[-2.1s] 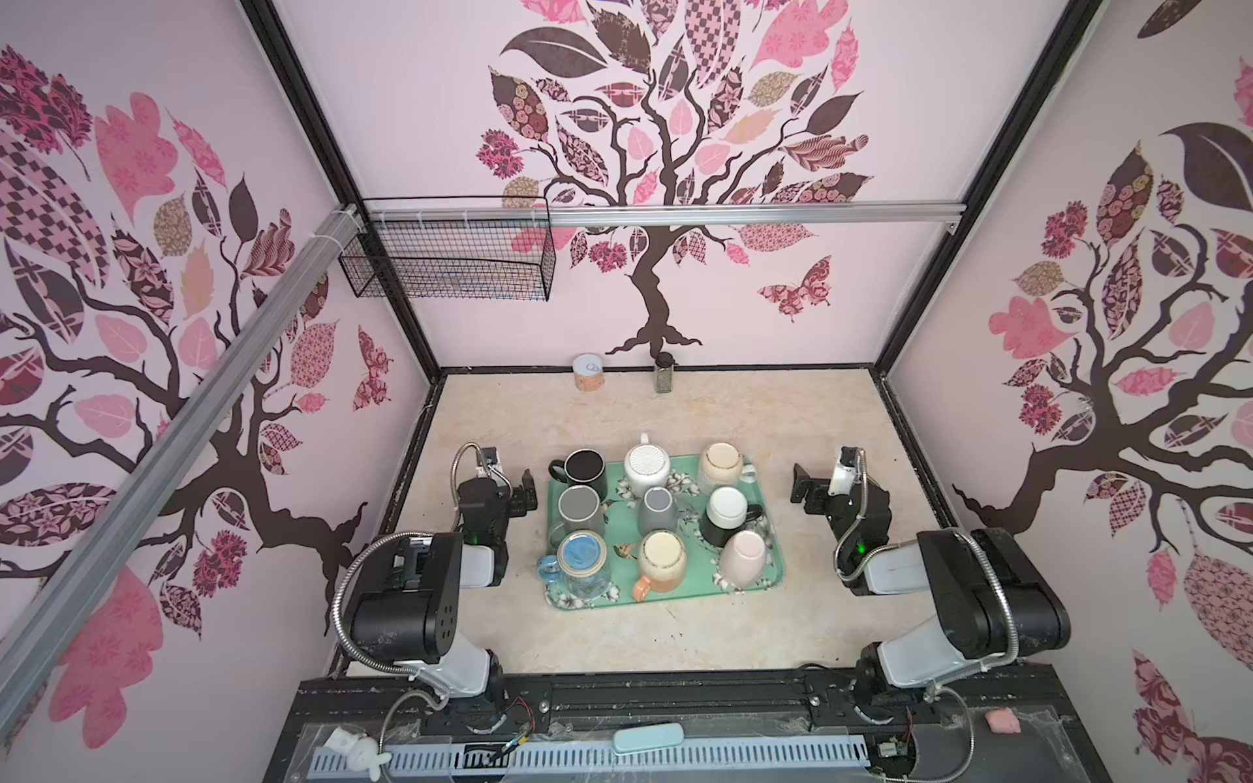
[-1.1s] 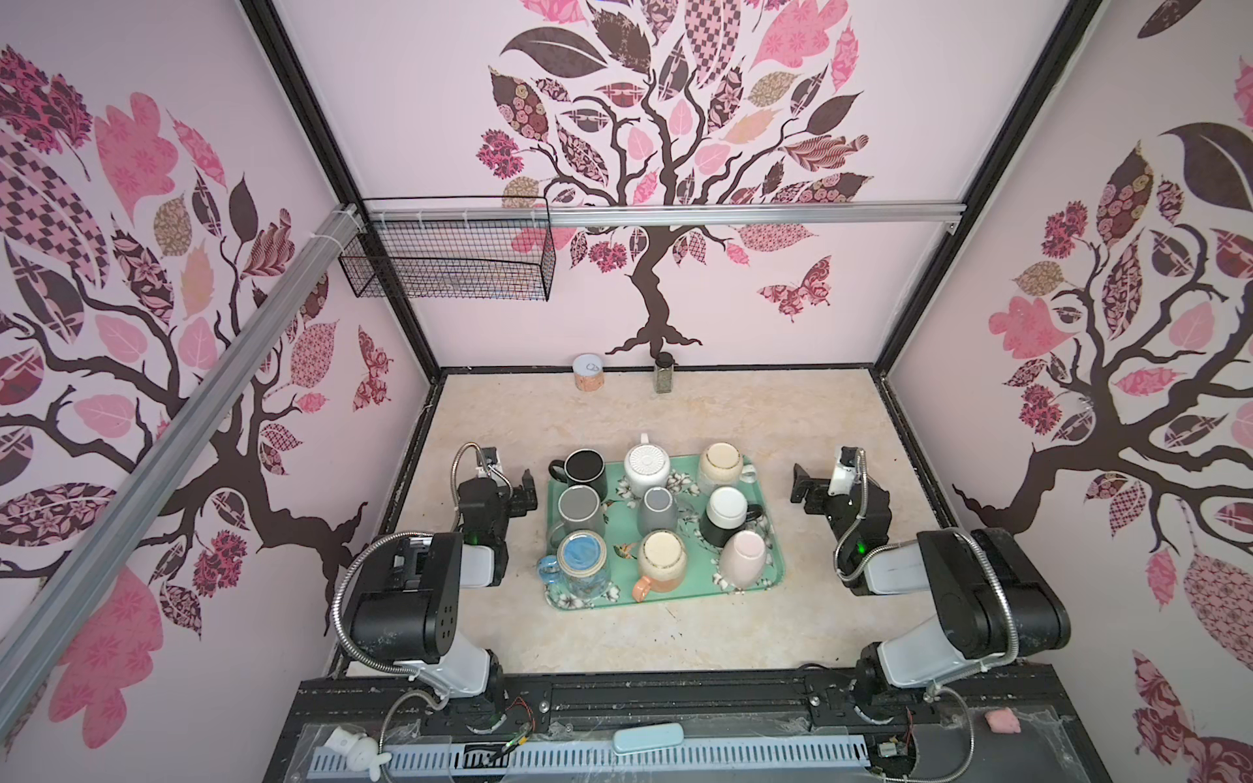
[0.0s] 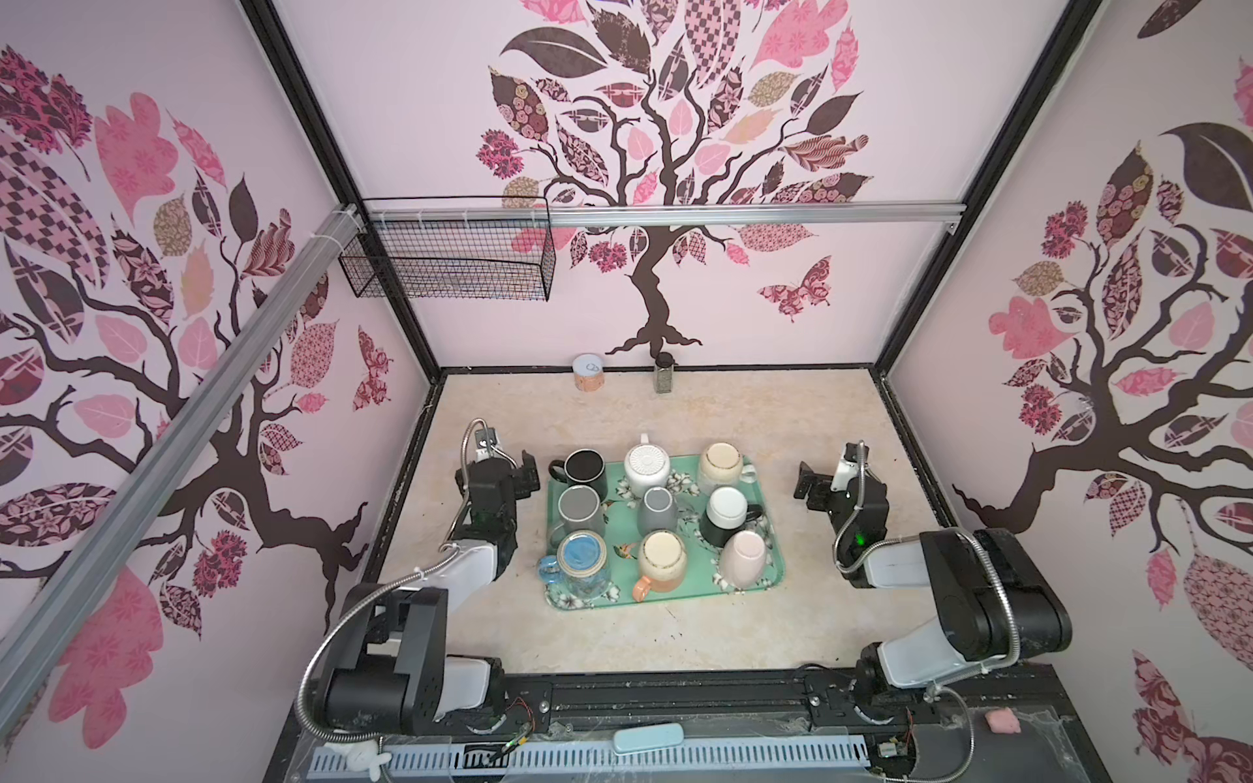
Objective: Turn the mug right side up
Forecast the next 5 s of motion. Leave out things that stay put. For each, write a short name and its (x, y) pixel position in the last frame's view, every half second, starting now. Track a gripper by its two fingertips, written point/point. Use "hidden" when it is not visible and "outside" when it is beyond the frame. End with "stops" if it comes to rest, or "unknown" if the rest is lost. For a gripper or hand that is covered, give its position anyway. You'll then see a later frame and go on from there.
blue butterfly mug: (580, 562) (580, 562) (580, 562) (582, 561) (585, 560) (620, 545) (684, 517) (740, 482) (752, 465) stops
large gray mug: (580, 513) (580, 513) (580, 513) (581, 512) (583, 509) (613, 498) (668, 476) (717, 446) (729, 431) stops
green floral tray: (662, 529) (662, 529) (662, 529) (664, 528) (668, 527) (694, 514) (738, 484) (773, 450) (790, 437) stops
black mug: (582, 472) (582, 472) (582, 472) (583, 471) (585, 470) (612, 460) (659, 440) (702, 415) (716, 402) stops
white mug: (646, 468) (646, 468) (646, 468) (647, 467) (650, 466) (674, 454) (715, 431) (751, 403) (765, 390) stops
cream mug: (722, 466) (722, 466) (722, 466) (724, 465) (726, 464) (746, 449) (779, 420) (809, 390) (823, 380) stops
small gray mug: (658, 511) (658, 511) (658, 511) (659, 510) (662, 509) (688, 493) (736, 464) (777, 431) (787, 419) stops
black and white mug: (726, 517) (726, 517) (726, 517) (728, 515) (730, 513) (750, 490) (790, 454) (828, 419) (838, 409) stops
pale pink mug: (742, 558) (742, 558) (742, 558) (743, 557) (744, 556) (765, 535) (799, 509) hidden (863, 440) stops
cream and orange mug: (662, 562) (662, 562) (662, 562) (663, 561) (666, 560) (697, 542) (752, 508) (798, 468) (809, 455) stops
left gripper: (470, 454)/(527, 450) (501, 472)/(525, 495) (533, 525)/(540, 529) (545, 543)/(548, 549) (554, 552)/(556, 558) (587, 539)/(587, 546) (646, 516)/(646, 524) (699, 486)/(699, 493) (711, 469)/(711, 475) (718, 466)/(715, 477) (724, 466)/(717, 483)
right gripper: (801, 462)/(850, 464) (789, 448)/(807, 429) (764, 529)/(773, 515) (764, 546)/(773, 530) (762, 530)/(769, 515) (781, 477)/(789, 458) (796, 458)/(806, 437) (799, 476)/(808, 457) (779, 499)/(789, 482) (770, 502)/(779, 486) (762, 500)/(772, 484)

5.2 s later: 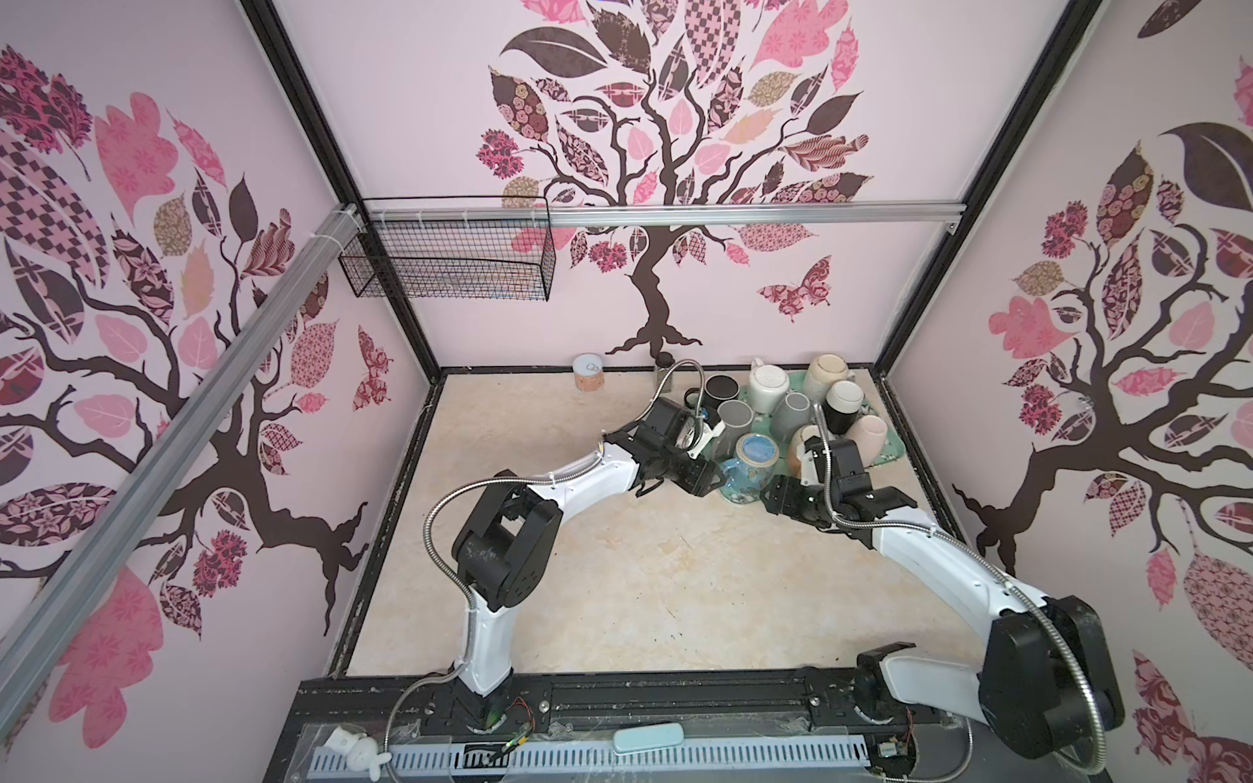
blue butterfly mug: (754, 462) (755, 460) (753, 457) (751, 455) (748, 450) (727, 423) (701, 366) (695, 364) (680, 368) (671, 375) (662, 385)
left gripper: (726, 466)/(718, 485) (734, 465)/(723, 482) (740, 464)/(732, 476) (740, 467)/(734, 477) (740, 461)/(734, 471) (723, 433)/(719, 441) (696, 384)/(692, 394) (685, 388)/(683, 395) (675, 394)/(672, 403) (640, 404)/(644, 412) (584, 427)/(593, 434)
right gripper: (760, 499)/(769, 484) (751, 502)/(763, 488) (752, 503)/(764, 489) (766, 502)/(782, 488) (767, 508)/(770, 489) (755, 487)/(747, 463) (711, 448)/(708, 424) (685, 407)/(695, 386) (681, 407)/(686, 391) (678, 407)/(680, 395) (669, 412)/(673, 402)

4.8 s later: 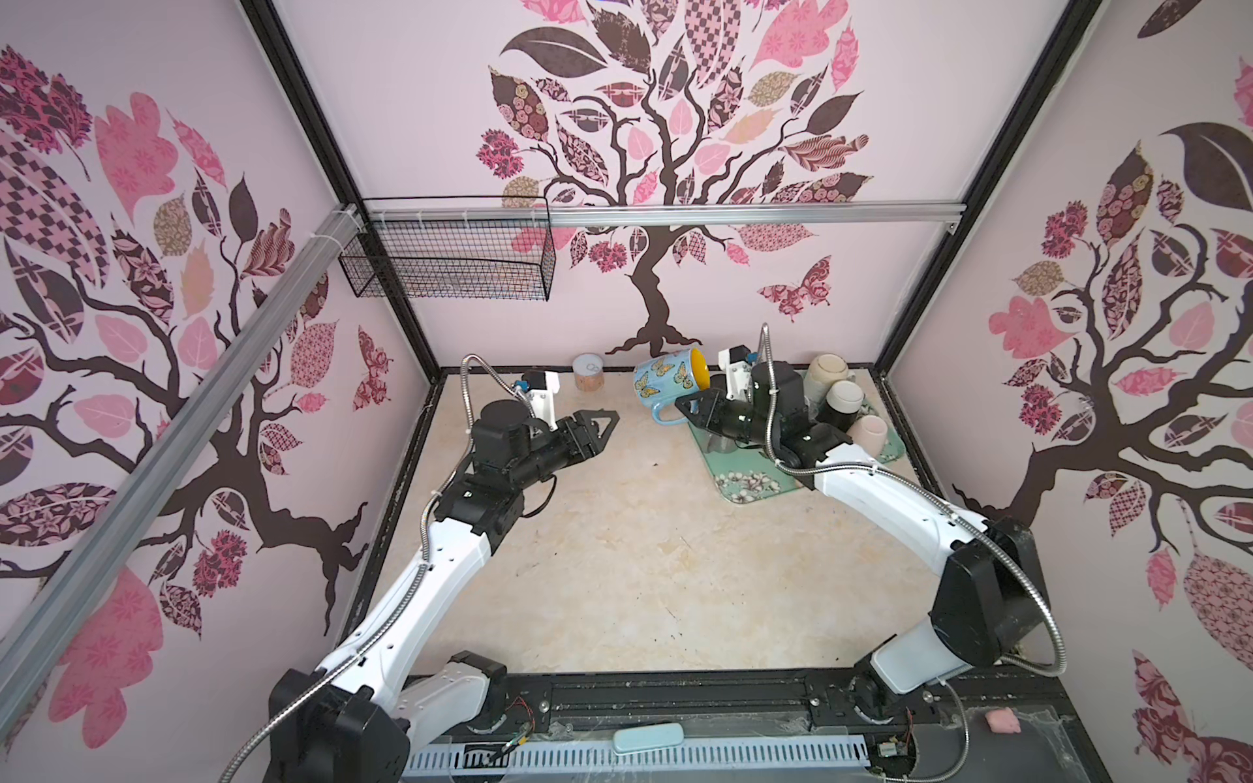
blue butterfly mug: (670, 380) (654, 391) (612, 404) (598, 411) (589, 409) stops
left gripper: (607, 411)/(619, 417) (558, 446)/(564, 454) (564, 462)/(572, 470) (568, 468)/(576, 476) (568, 468)/(576, 476) (568, 467)/(576, 475) (577, 467)/(584, 475) (621, 475)/(625, 487) (648, 477)/(650, 490) (647, 486)/(649, 499) (642, 468)/(644, 480)
right gripper: (675, 407)/(679, 397) (662, 417)/(666, 407) (629, 418)/(633, 410) (619, 422)/(623, 414) (611, 416)/(617, 406) (608, 411)/(617, 399) (621, 410)/(636, 402) (683, 431)/(699, 430) (702, 454)/(718, 454) (701, 449)/(717, 449) (720, 448)/(736, 448)

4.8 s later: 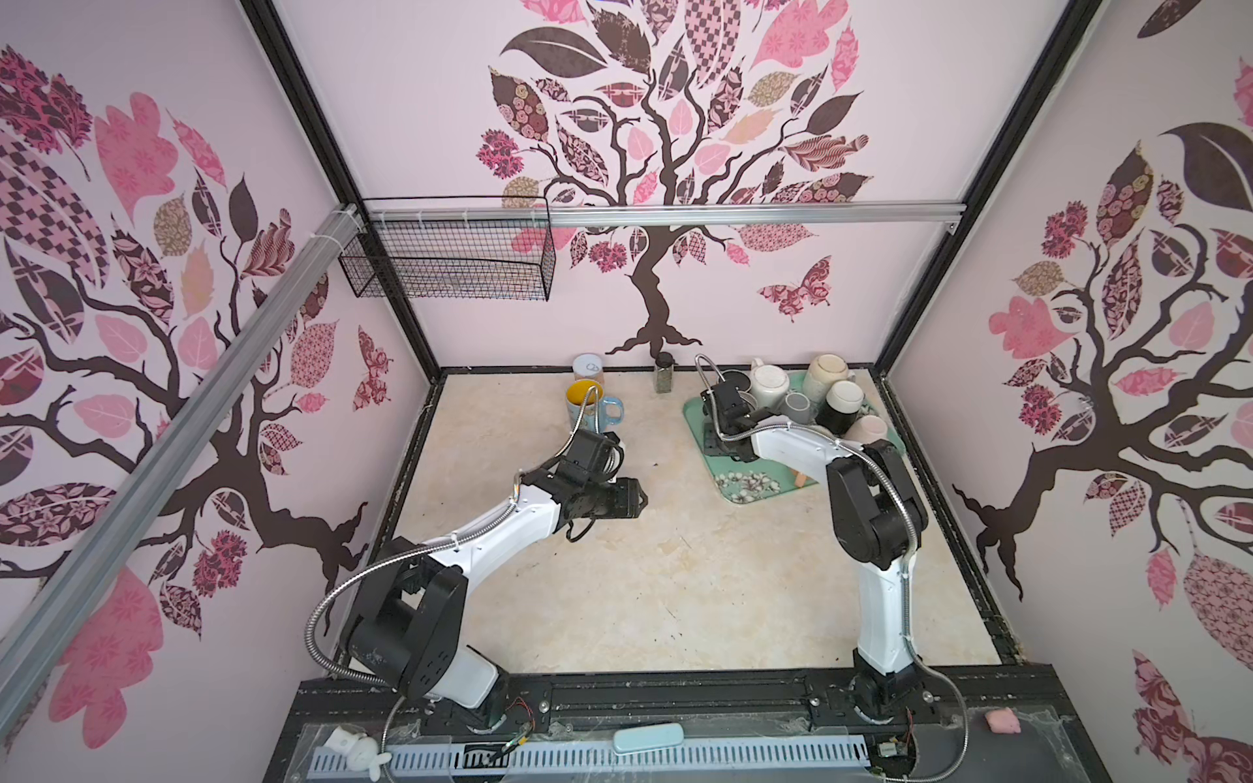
large gray mug: (736, 421) (736, 419) (736, 419) (736, 419) (741, 424) (743, 425) (745, 425) (750, 422) (748, 419) (737, 408) (726, 397)
left gripper: (644, 493)/(646, 505) (638, 419)/(640, 431) (687, 403)/(688, 414) (713, 401)/(711, 411) (734, 444)/(732, 455) (718, 460)/(717, 471) (699, 466)/(699, 476) (699, 466)/(699, 476) (696, 462)/(697, 472) (683, 443)/(689, 453) (670, 425)/(681, 435)
right gripper: (705, 450)/(720, 450) (750, 442)/(767, 442) (751, 462)/(769, 462) (753, 469)/(771, 469) (754, 462)/(771, 462) (739, 454)/(758, 454) (728, 451)/(748, 451) (741, 453)/(754, 453) (742, 446)/(751, 445) (733, 434)/(740, 430) (724, 423)/(728, 415)

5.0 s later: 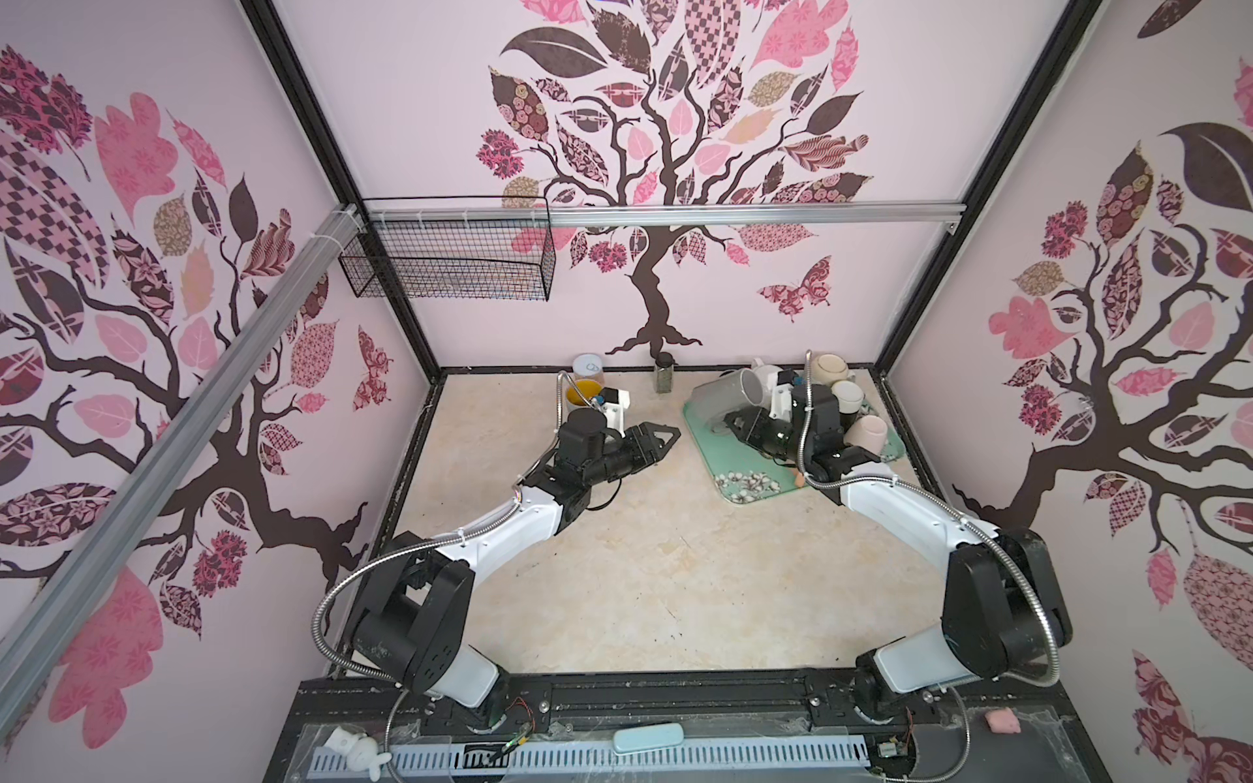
large gray mug: (726, 397) (686, 385) (678, 388) (669, 405) (641, 431) (600, 451) (602, 446) (605, 440) (609, 437) (589, 438) (589, 435)
left gripper: (670, 425)/(681, 435) (677, 408)/(674, 425) (671, 414)/(667, 426) (664, 428)/(661, 437) (642, 448)/(641, 456) (608, 464)/(610, 472) (623, 444)/(627, 453) (638, 425)/(644, 435) (644, 413)/(652, 423) (596, 409)/(606, 421) (601, 435)/(610, 448)
right gripper: (724, 423)/(728, 415) (689, 412)/(693, 404) (680, 417)/(684, 407) (677, 432)/(681, 422) (681, 447)/(687, 437) (690, 454)/(700, 442) (694, 462)/(705, 451) (699, 470)/(711, 460) stops

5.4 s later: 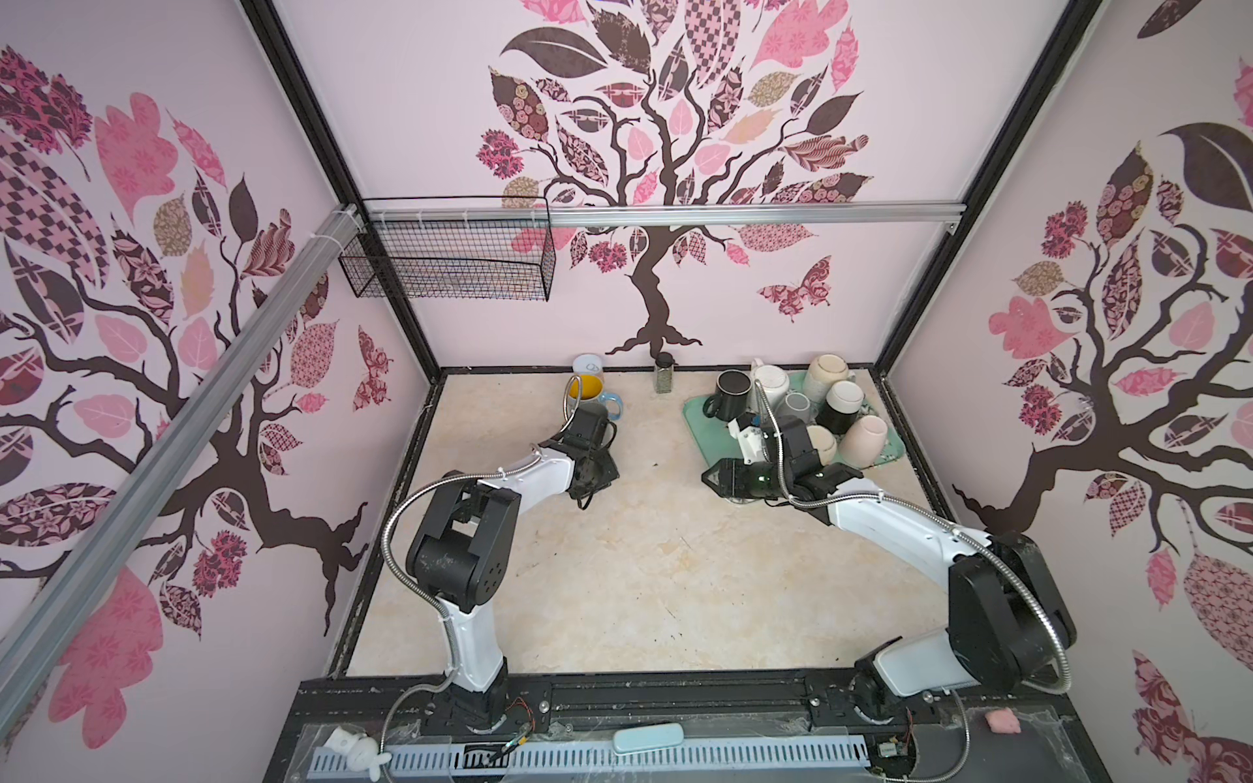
left gripper: (607, 458)/(617, 472) (617, 442)/(632, 456) (568, 439)/(582, 455) (530, 444)/(543, 461) (517, 456)/(529, 474) stops
right gripper: (701, 478)/(713, 468) (703, 480)/(715, 470) (645, 475)/(660, 464) (607, 465)/(623, 454) (603, 455)/(620, 445) (607, 458)/(623, 448) (598, 445)/(615, 436) (593, 438)/(610, 430) stops

